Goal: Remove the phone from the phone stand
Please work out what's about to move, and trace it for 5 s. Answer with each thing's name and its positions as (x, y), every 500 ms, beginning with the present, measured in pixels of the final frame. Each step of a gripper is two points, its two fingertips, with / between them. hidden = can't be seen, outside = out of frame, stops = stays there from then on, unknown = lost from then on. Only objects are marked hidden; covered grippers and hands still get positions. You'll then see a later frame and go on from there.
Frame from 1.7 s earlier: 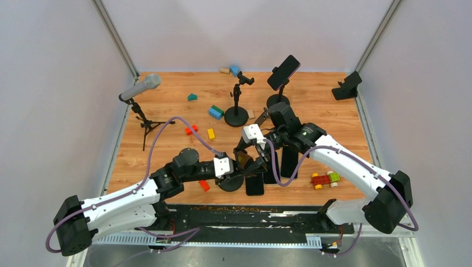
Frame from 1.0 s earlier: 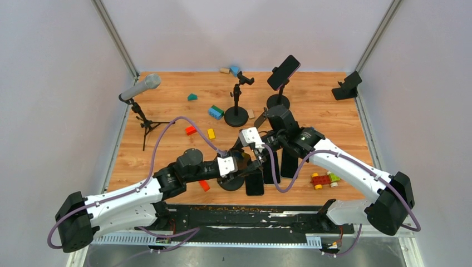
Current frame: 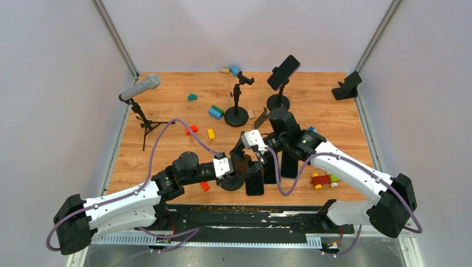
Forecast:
black round-base phone stand: (232, 176) (229, 177) (227, 178) (226, 178) (226, 178) (226, 179) (224, 178) (221, 174) (216, 172) (211, 173) (212, 174)
robot's left gripper: (242, 164)/(244, 171) (240, 163)/(242, 171) (240, 166)/(241, 174) (239, 167)/(240, 175) (239, 167)/(240, 175) (239, 168)/(240, 175) (238, 167)/(239, 175) (234, 163)/(236, 171) stops
robot's right gripper: (237, 175)/(229, 156) (238, 174)/(232, 153) (240, 176)/(234, 155) (240, 177)/(235, 149) (237, 183)/(231, 156) (234, 179)/(229, 157) (235, 176)/(230, 155) (238, 177)/(231, 156) (242, 179)/(236, 158) (245, 182)/(238, 161) (240, 180)/(235, 158)

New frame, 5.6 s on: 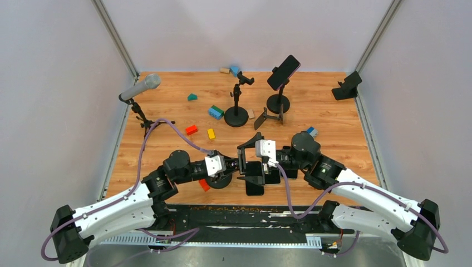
black phone: (242, 160) (239, 159) (240, 164) (241, 165) (241, 165) (241, 165) (242, 165) (242, 161) (242, 155) (239, 147) (237, 145)
robot's right gripper: (237, 178)/(237, 149) (235, 173)/(237, 150) (236, 180)/(234, 153) (237, 181)/(235, 153) (237, 182)/(235, 153) (236, 180)/(235, 153) (236, 177)/(235, 155) (233, 172)/(234, 151) (236, 165)/(235, 146) (234, 158)/(230, 141) (232, 155)/(228, 139)

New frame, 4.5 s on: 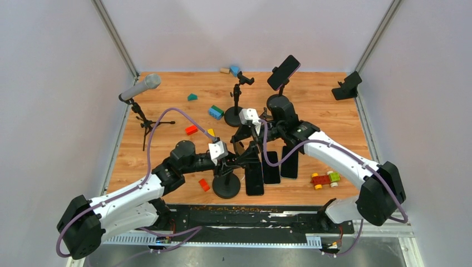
black phone: (239, 148) (237, 145) (238, 149) (241, 159) (244, 168) (246, 171) (246, 172) (248, 177) (248, 181) stops
black round-base phone stand: (227, 175) (227, 174) (228, 176) (229, 179) (230, 181) (231, 182) (232, 182) (232, 184) stops
robot's left gripper: (241, 160)/(243, 167) (240, 158)/(243, 165) (240, 156)/(242, 164) (242, 167)/(243, 176) (244, 171)/(245, 180) (246, 171)/(247, 187) (246, 172)/(246, 184) (248, 179)/(247, 187) (246, 186)/(244, 194) (245, 185)/(243, 193) (247, 182)/(246, 190)
robot's right gripper: (234, 158)/(230, 141) (232, 155)/(228, 139) (232, 154)/(228, 138) (234, 171)/(228, 153) (235, 181)/(231, 160) (234, 184)/(229, 163) (235, 186)/(230, 165) (237, 187)/(232, 166) (239, 195)/(233, 173) stops

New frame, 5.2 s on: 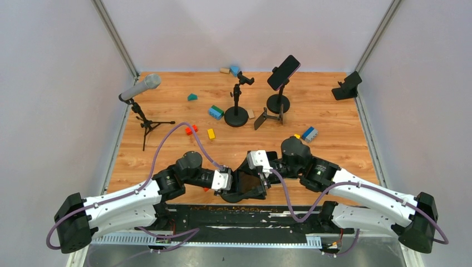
black phone: (249, 182) (253, 179) (256, 165) (251, 146) (241, 137) (243, 144) (246, 153) stops
black round-base phone stand: (234, 187) (230, 175) (218, 165) (206, 160) (201, 160) (201, 161) (201, 162) (201, 161) (202, 159) (202, 156) (208, 154)
robot's left gripper: (247, 181)/(245, 190) (240, 162)/(242, 170) (229, 152)/(232, 159) (210, 145)/(215, 151) (204, 145)/(210, 151) (204, 145)/(209, 151) (205, 146)/(211, 152) (205, 146)/(210, 152) (202, 145)/(208, 150) (204, 137)/(211, 141) (208, 138)/(217, 142)
robot's right gripper: (238, 198)/(233, 176) (245, 198)/(243, 175) (246, 167)/(256, 150) (248, 143)/(263, 136) (231, 130)/(246, 124) (230, 133)/(243, 126) (234, 149)/(247, 141) (236, 150)/(248, 142) (235, 151)/(250, 141) (238, 138)/(254, 127) (252, 155)/(269, 143)

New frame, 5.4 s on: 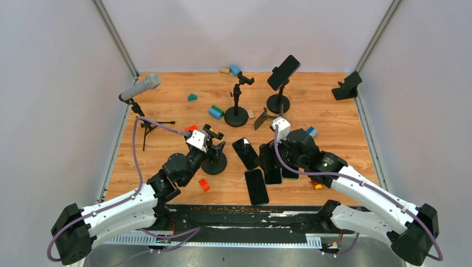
purple-edged phone: (284, 72) (284, 72) (284, 72) (284, 72) (284, 72) (284, 72) (284, 72) (284, 72) (284, 72) (284, 72) (293, 66)
robot's left gripper: (207, 132)/(224, 141) (194, 130)/(215, 137) (173, 141)/(195, 142) (156, 128)/(181, 129) (171, 123)/(196, 132) (174, 142)/(196, 153) (175, 147)/(196, 158) stops
robot's right gripper: (256, 161)/(272, 150) (260, 159)/(277, 150) (268, 157)/(290, 151) (298, 120)/(326, 120) (305, 111)/(327, 117) (287, 104)/(299, 109) (276, 95)/(287, 98) (275, 89)/(284, 90) (276, 86)/(282, 85) (278, 81)/(281, 80) (282, 78)/(285, 77)

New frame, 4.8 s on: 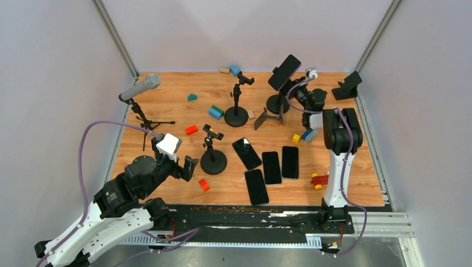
purple-edged phone: (285, 72) (304, 58) (291, 78) (266, 117) (250, 144) (247, 145) (245, 146) (247, 150) (249, 154) (245, 159) (243, 162)
black round-base phone stand: (279, 94) (292, 88) (287, 110) (274, 144) (265, 166) (262, 168) (260, 170) (261, 172) (262, 175) (258, 179) (255, 182)
robot's left gripper: (178, 147)/(198, 159) (177, 146)/(198, 158) (175, 130)/(197, 142) (212, 112)/(231, 126) (235, 126)/(250, 141) (238, 130)/(253, 144) (243, 132)/(257, 147) (245, 134)/(258, 147) (250, 139)/(260, 155) (248, 146)/(255, 165) (246, 155)/(247, 179)
robot's right gripper: (278, 81)/(281, 80) (293, 60)/(297, 59) (284, 90)/(288, 88) (262, 148)/(266, 144) (254, 150)/(258, 146) (250, 152)/(254, 148) (248, 154)/(252, 150) (249, 154)/(254, 150) (253, 158)/(257, 154) (246, 165)/(259, 152) (248, 190)/(253, 169)

